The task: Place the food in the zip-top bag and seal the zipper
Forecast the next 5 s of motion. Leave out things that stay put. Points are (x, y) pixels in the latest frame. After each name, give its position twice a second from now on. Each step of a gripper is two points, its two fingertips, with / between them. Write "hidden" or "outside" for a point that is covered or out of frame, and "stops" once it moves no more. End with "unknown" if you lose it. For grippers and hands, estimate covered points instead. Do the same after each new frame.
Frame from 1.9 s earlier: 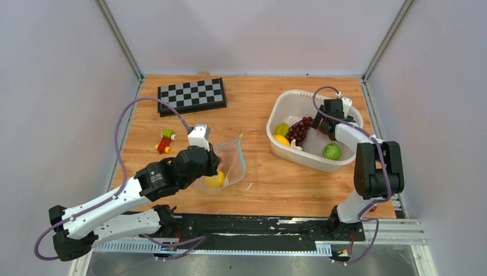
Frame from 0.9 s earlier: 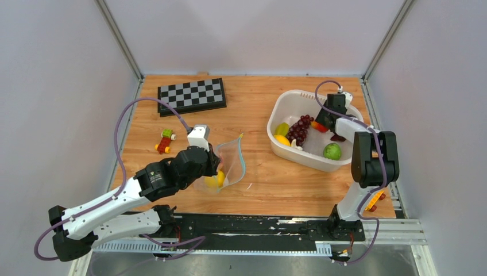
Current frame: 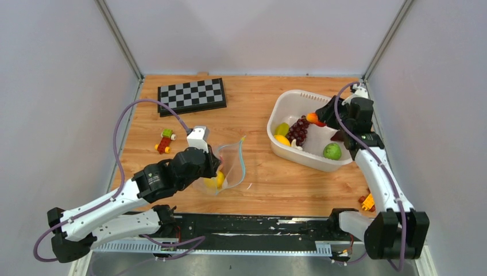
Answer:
red-orange pepper: (315, 119) (277, 142) (250, 157) (233, 162) (224, 173) (219, 185) stops
robot's right gripper: (318, 111)/(327, 114) (273, 136)/(280, 134) (245, 156)/(253, 149) (232, 160)/(239, 151) (221, 165)/(236, 146) (249, 144)/(270, 132) (305, 119)/(327, 125) (297, 115)/(317, 120) (298, 122)/(312, 126) (305, 121)/(307, 122) (305, 116)/(307, 116)

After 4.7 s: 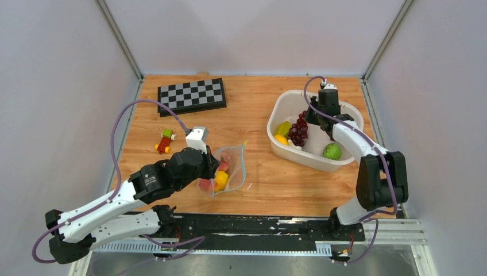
bunch of purple grapes: (299, 130) (301, 126) (301, 121) (292, 121) (270, 132) (241, 151) (233, 161) (234, 179) (231, 183) (227, 187) (227, 186)
pink peach: (223, 164) (223, 163) (224, 164) (225, 164) (226, 163) (226, 164) (226, 164) (225, 162) (225, 158) (225, 154) (220, 151)
robot's right gripper: (305, 115)/(307, 116) (305, 115)/(307, 116) (308, 108)/(309, 108) (301, 107)/(302, 107) (275, 118)/(276, 118) (239, 139)/(240, 138) (231, 146)/(232, 145) (232, 163)/(235, 154) (241, 166)/(249, 156) (236, 194)/(244, 188) (233, 185)/(236, 183)

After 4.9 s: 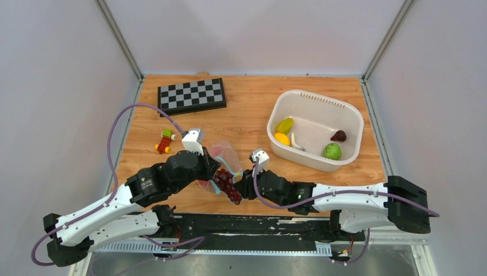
bunch of purple grapes: (228, 185) (226, 187) (227, 185) (228, 185) (227, 184) (228, 184) (228, 185) (227, 184) (228, 184) (228, 181) (230, 172)
yellow mango-like fruit: (222, 169) (221, 169) (221, 169) hidden hidden hidden (218, 172) hidden hidden hidden (250, 181)
pink peach: (221, 151) (219, 152) (217, 152) (215, 152) (214, 152) (214, 152) (218, 155) (218, 155) (217, 155) (219, 157) (235, 163)
red watermelon slice: (203, 178) (203, 178) (203, 178) (203, 179) (202, 180) (202, 181) (204, 184) (204, 185) (204, 185) (208, 185) (228, 189)
robot's right gripper: (234, 185)/(238, 183) (232, 187)/(237, 184) (238, 188)/(241, 186) (238, 190)/(241, 187) (236, 187)/(239, 186) (241, 183)/(242, 183) (232, 184)/(243, 177) (230, 187)/(235, 183) (235, 185)/(239, 183) (240, 181)/(241, 180) (251, 144)/(251, 144)

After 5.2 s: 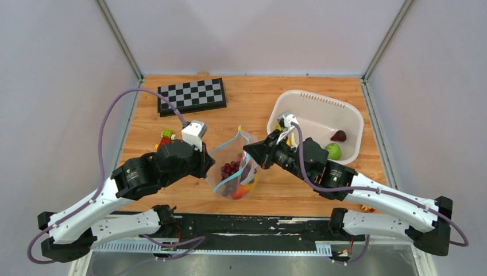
clear zip-top bag: (232, 166) (230, 167) (225, 174) stops
bunch of purple grapes: (231, 171) (226, 174) (225, 178) stops
dark purple fig: (338, 136) (338, 136) (338, 136) hidden hidden hidden hidden hidden hidden (258, 158) (250, 165)
round green fruit: (332, 152) (332, 152) hidden (332, 152) hidden hidden (314, 166) (314, 166) (314, 166) hidden hidden
white plastic basket: (315, 130) (315, 130) (315, 130) (315, 130) (303, 144) (291, 157) stops
yellow lemon: (282, 140) (282, 140) (282, 140) (282, 140) (273, 161) (265, 184) stops
yellow-green starfruit: (285, 126) (285, 126) (285, 126) (285, 126) (268, 144) (255, 165) (255, 165) (255, 165) (255, 165) (255, 165) hidden
small white garlic: (296, 143) (296, 143) hidden (296, 143) hidden (279, 178) (279, 178) (279, 178) (279, 178) (279, 178) hidden
yellow mango-like fruit: (250, 181) hidden (221, 165) hidden hidden (220, 165) (219, 166) (218, 166) (218, 167) (218, 167) hidden
pink peach: (242, 164) (224, 152) (232, 158) (233, 159) (230, 160) stops
red watermelon slice: (237, 191) (210, 185) (205, 180) stops
robot's right gripper: (244, 146)/(245, 146) (253, 160)/(256, 159) (276, 127)/(289, 125) (289, 139)/(302, 141) (271, 171)/(282, 168) (281, 169)/(298, 163) (299, 143)/(319, 145) (298, 147)/(315, 147) (299, 144)/(309, 144) (281, 134)/(290, 133) (231, 187)/(234, 177)

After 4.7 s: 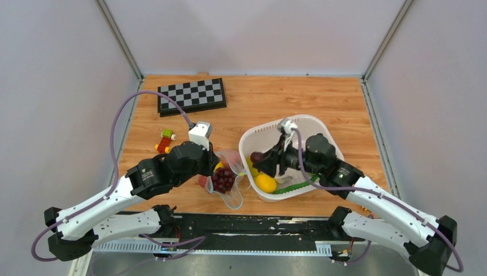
dark purple fig: (258, 158) (243, 171) (230, 183) (230, 186) (229, 189) (228, 190) (227, 191) (226, 191) (227, 191) hidden hidden
round green fruit: hidden hidden (314, 164) (314, 164) (314, 165) (308, 162) (301, 159) (295, 158) (279, 162) (252, 167) (230, 178)
robot's right gripper: (254, 163)/(259, 156) (225, 183)/(230, 173) (223, 178)/(235, 161) (263, 146)/(282, 138) (303, 154)/(324, 157) (299, 154)/(316, 157) (295, 148)/(310, 149) (282, 147)/(296, 147) (266, 151)/(276, 145) (219, 173)/(230, 158) (213, 167)/(227, 154)

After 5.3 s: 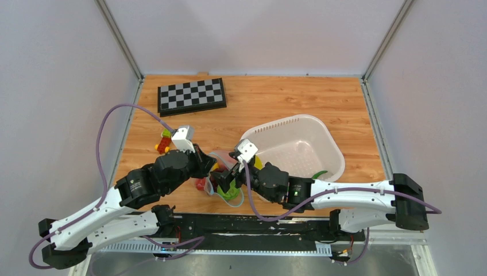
clear zip-top bag: (221, 177) (220, 177) (219, 176) (219, 173) (219, 167) (218, 166) (218, 170) (218, 175) (217, 177) stops
bunch of purple grapes: (220, 180) (219, 179) (218, 178) (219, 174) (219, 169) (216, 169) (216, 173) (220, 176) stops
round green fruit: (228, 190) (227, 190) (227, 189) (226, 185) (217, 181) (212, 183) (212, 188) (213, 190) stops
yellow mango-like fruit: (215, 168) (214, 168) (213, 167) (210, 168) hidden hidden hidden (209, 173) stops
red watermelon slice: (201, 184) (200, 183) (200, 183) (202, 185) (216, 189) hidden hidden hidden hidden hidden hidden
robot's left gripper: (216, 159)/(216, 159) (214, 159)/(214, 159) (212, 158)/(212, 158) (211, 158)/(211, 158) (198, 154)/(198, 154) (196, 156)/(196, 156) (205, 163)/(205, 163) (203, 158)/(203, 158) (195, 164)/(195, 164) stops
robot's right gripper: (211, 171)/(229, 153) (236, 163)/(247, 155) (238, 198)/(243, 193) (239, 192)/(240, 191) (234, 157)/(234, 157) (228, 158)/(228, 158) (231, 165)/(235, 162) (274, 143)/(284, 141) (263, 174)/(275, 170) (245, 162)/(260, 157) (249, 160)/(258, 157)

